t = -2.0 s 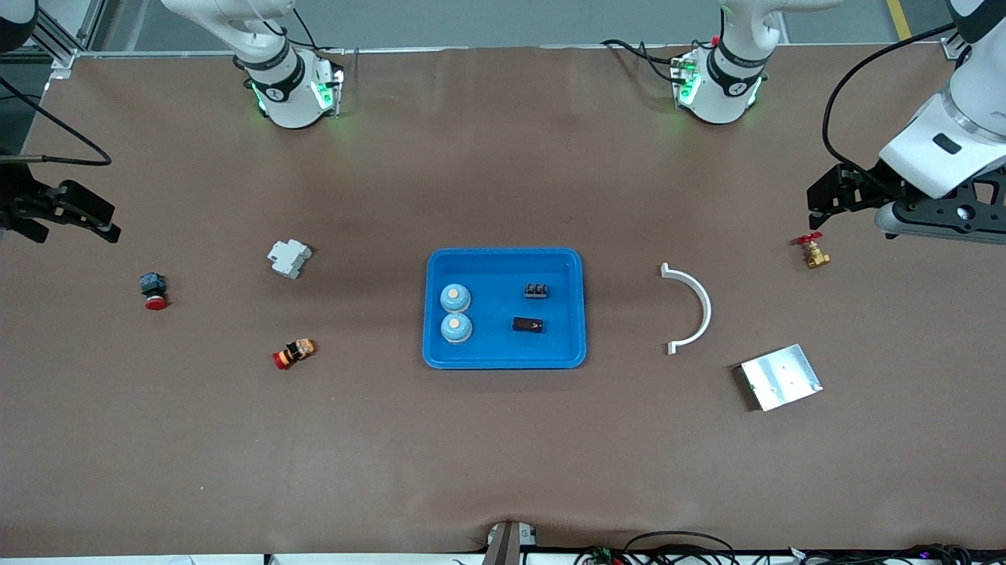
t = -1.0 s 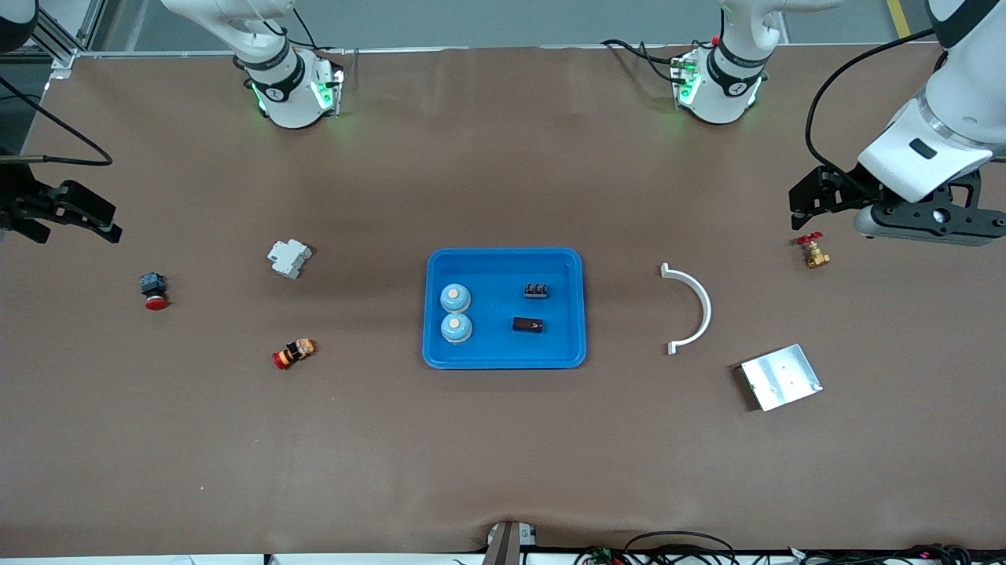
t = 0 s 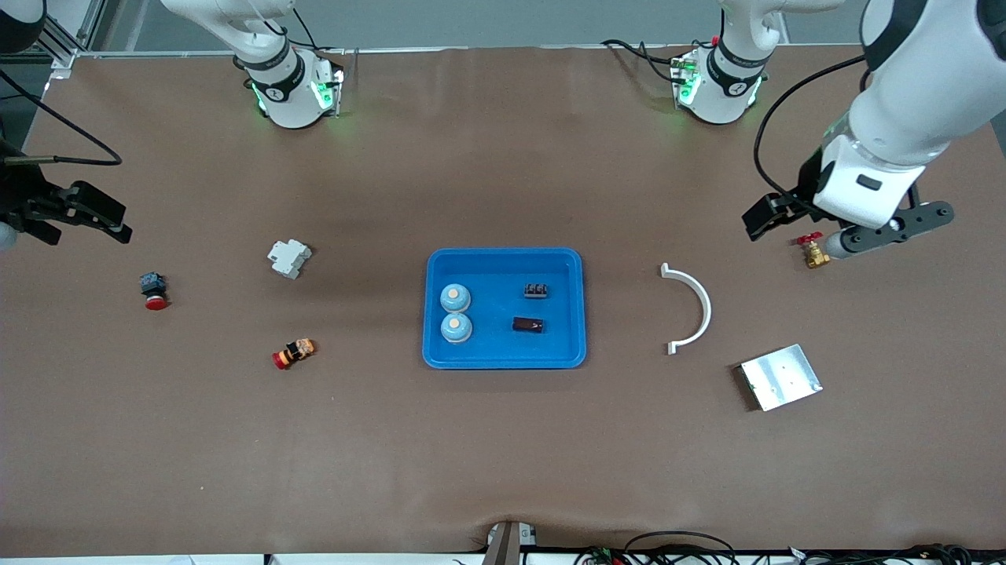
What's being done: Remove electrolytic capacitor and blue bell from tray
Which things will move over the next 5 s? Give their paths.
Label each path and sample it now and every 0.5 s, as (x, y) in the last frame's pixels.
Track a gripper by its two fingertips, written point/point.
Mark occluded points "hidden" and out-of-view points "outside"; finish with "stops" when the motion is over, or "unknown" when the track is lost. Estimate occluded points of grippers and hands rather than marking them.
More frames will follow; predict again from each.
robot's left gripper: (753, 236)/(809, 218) (709, 242)/(757, 215) (662, 261)/(696, 225) (617, 281)/(642, 242) (592, 279)/(617, 241) (577, 282)/(597, 242) (575, 284)/(593, 243) (560, 293)/(569, 250) (546, 303)/(551, 261) (539, 308)/(544, 267) (537, 309)/(542, 270)
robot's right gripper: (61, 239)/(126, 238) (100, 260)/(163, 256) (135, 270)/(196, 266) (220, 293)/(277, 286) (321, 296)/(372, 299) (369, 300)/(414, 308) (412, 293)/(453, 305) (420, 299)/(460, 310) (436, 290)/(475, 300) stops

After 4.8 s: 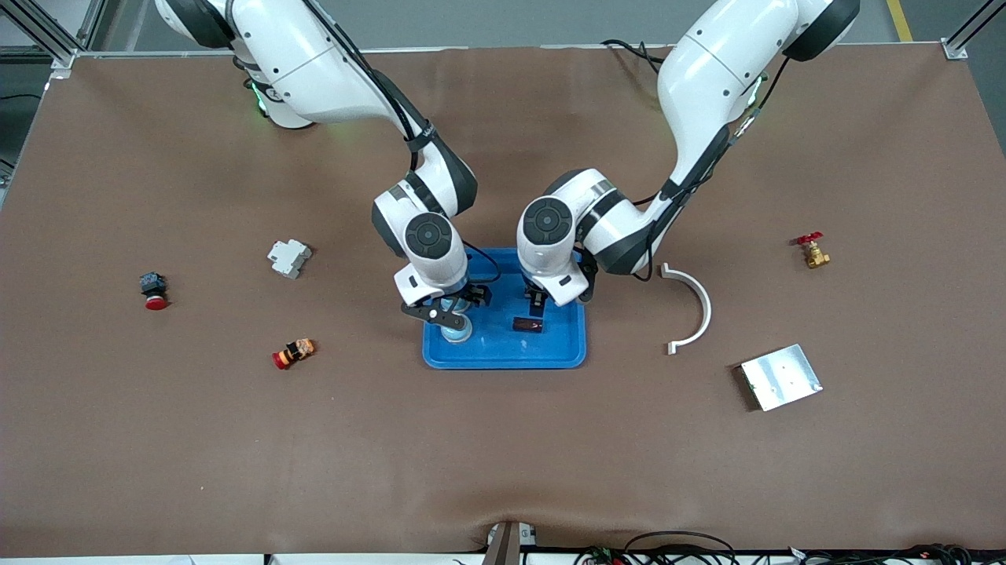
blue bell: (454, 297) (454, 297) (452, 298) (429, 301) (362, 299) (301, 290) (241, 281) (209, 267) (215, 261) hidden hidden
robot's left gripper: (537, 306)/(543, 267) (537, 311)/(542, 272) (534, 310)/(540, 272) (532, 309)/(539, 272) (531, 308)/(537, 274) (538, 308)/(542, 287) (539, 305)/(542, 292) (540, 310)/(544, 296) (552, 306)/(560, 293) (571, 315)/(584, 305) (592, 319)/(607, 314)
robot's right gripper: (438, 291)/(476, 302) (444, 292)/(472, 302) (446, 294)/(472, 303) (424, 287)/(451, 298) (324, 291)/(354, 295) (219, 278)/(247, 275) (167, 274)/(193, 268) (184, 272)/(216, 267) (167, 279)/(205, 273) (248, 293)/(290, 297) (338, 301)/(379, 316)

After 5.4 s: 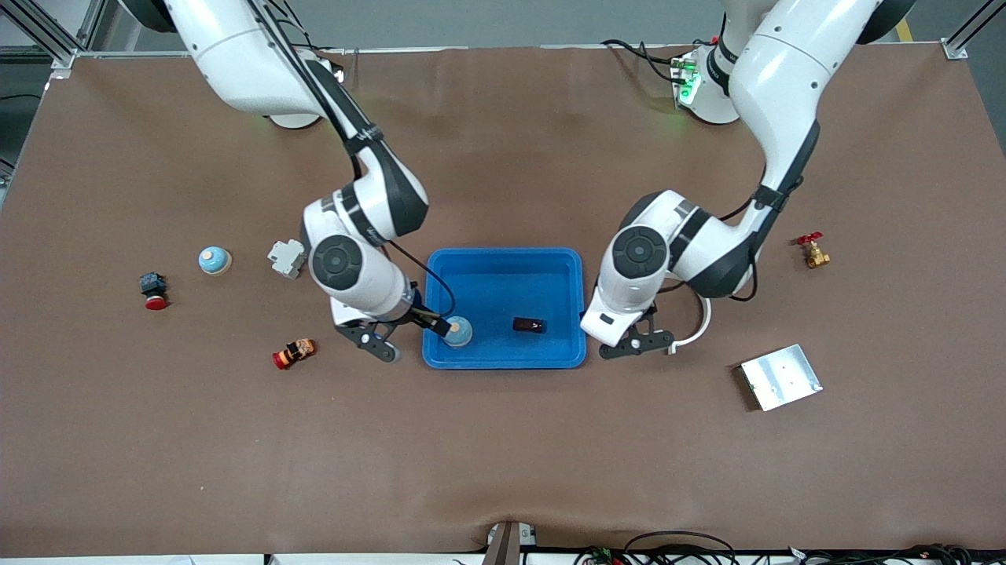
blue bell: (456, 331) (456, 331) (456, 331) (456, 331) (456, 331) (456, 331) (446, 333) (350, 326) (309, 326) (276, 327) (256, 328)
robot's left gripper: (605, 328)/(620, 325) (622, 331)/(638, 330) (625, 317)/(640, 319) (650, 317)/(665, 319) (655, 311)/(670, 313) (654, 307)/(668, 309) (654, 307)/(668, 309) (651, 306)/(672, 309) (644, 309)/(685, 314) (639, 317)/(681, 318) (621, 321)/(660, 306)
robot's right gripper: (403, 307)/(439, 328) (430, 310)/(464, 333) (442, 308)/(469, 337) (443, 312)/(468, 343) (441, 313)/(466, 344) (448, 322)/(464, 343) (438, 321)/(458, 340) (335, 320)/(364, 331) (239, 328)/(268, 329) stops

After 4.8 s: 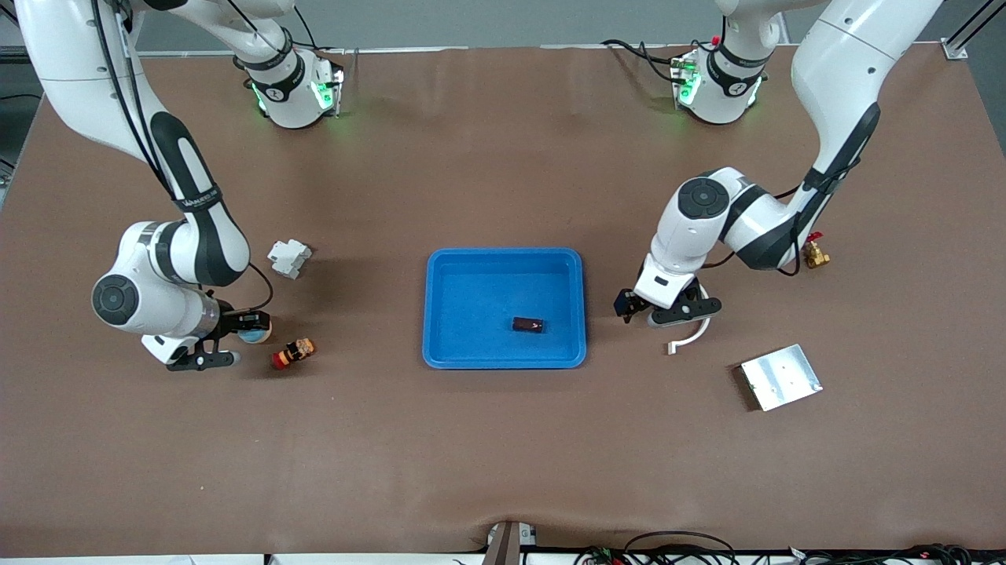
robot's left gripper: (627, 320)/(667, 311) (609, 315)/(644, 295) (590, 319)/(615, 286) (569, 319)/(588, 282) (547, 312)/(558, 273) (543, 332)/(549, 294) (540, 341)/(546, 302) (533, 341)/(540, 303) (530, 340)/(535, 308) (539, 332)/(543, 320) (544, 314)/(554, 303)
robot's right gripper: (237, 328)/(264, 325) (232, 328)/(269, 324) (194, 325)/(239, 322) (137, 277)/(189, 279) (84, 229)/(143, 233) (73, 218)/(134, 224) (63, 217)/(124, 224) (52, 216)/(113, 224) stops

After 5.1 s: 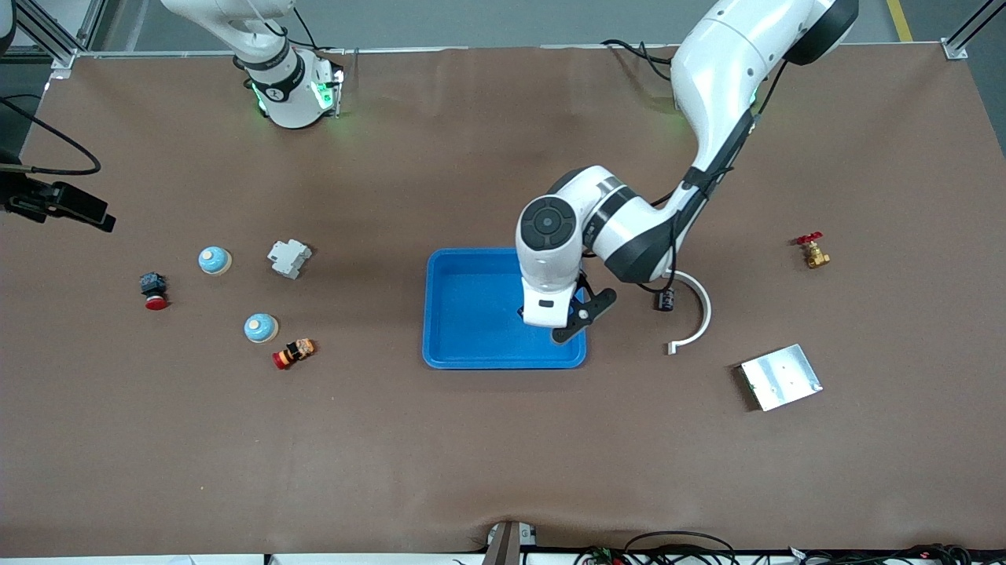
robot's left gripper: (547, 316)/(559, 306) (601, 332)/(617, 328) (696, 315)/(712, 316) (718, 302)/(733, 306) (740, 304)/(755, 307) (725, 297)/(739, 300) (729, 300)/(743, 302) (733, 309)/(747, 310) (730, 312)/(758, 313) (727, 318)/(771, 318) (749, 324)/(797, 324)

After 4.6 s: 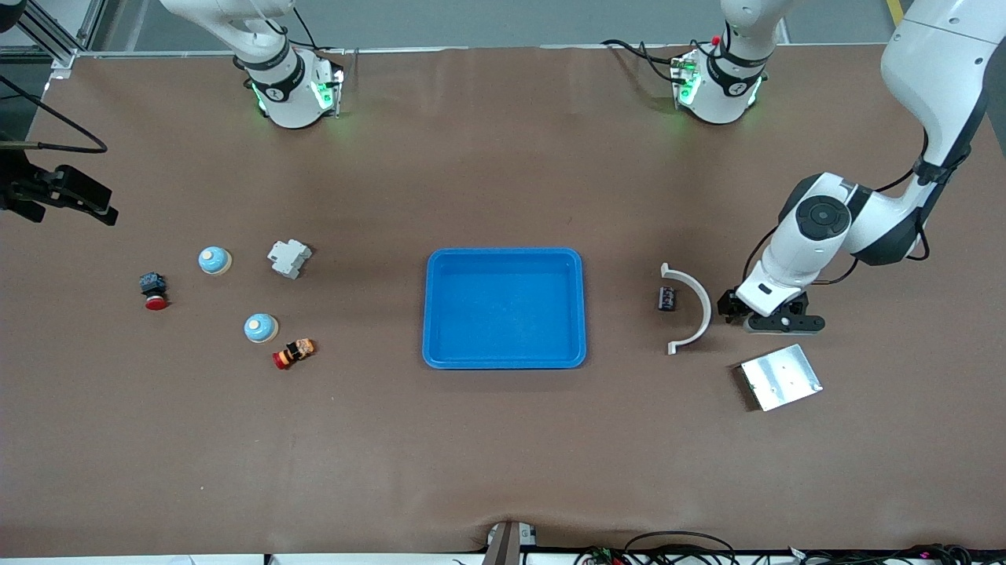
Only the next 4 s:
robot's left gripper: (731, 320)/(775, 321) (768, 326)/(817, 326) (797, 321)/(852, 319) (810, 305)/(870, 306) (820, 261)/(887, 266) (839, 242)/(908, 246) stops

